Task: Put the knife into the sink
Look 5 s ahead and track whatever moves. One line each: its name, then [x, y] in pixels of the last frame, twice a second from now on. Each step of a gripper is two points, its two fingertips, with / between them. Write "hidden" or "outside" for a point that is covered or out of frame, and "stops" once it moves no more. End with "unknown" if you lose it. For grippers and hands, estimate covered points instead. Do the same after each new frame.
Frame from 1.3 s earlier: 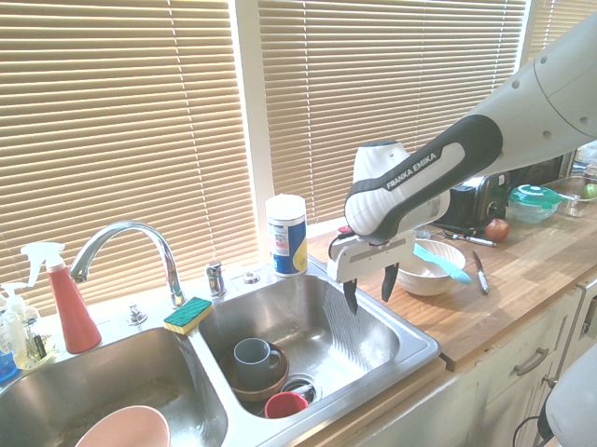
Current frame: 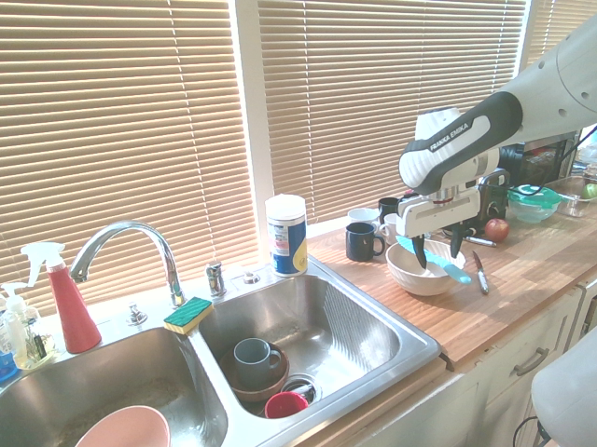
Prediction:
turquoise plastic knife: [434, 259] [434, 259] [434, 259] [427, 249] [421, 240] [409, 240] [375, 278] [341, 316] [316, 348] [317, 363] [319, 369]
robot gripper: [424, 268]/[454, 257] [426, 274]/[453, 265] [428, 275]/[451, 266] [425, 265]/[443, 258] [421, 255]/[436, 249] [411, 255]/[423, 249] [376, 291]/[387, 286] [341, 327]/[350, 322] [314, 359]/[323, 354] [316, 376]/[326, 370] [319, 384]/[330, 379]

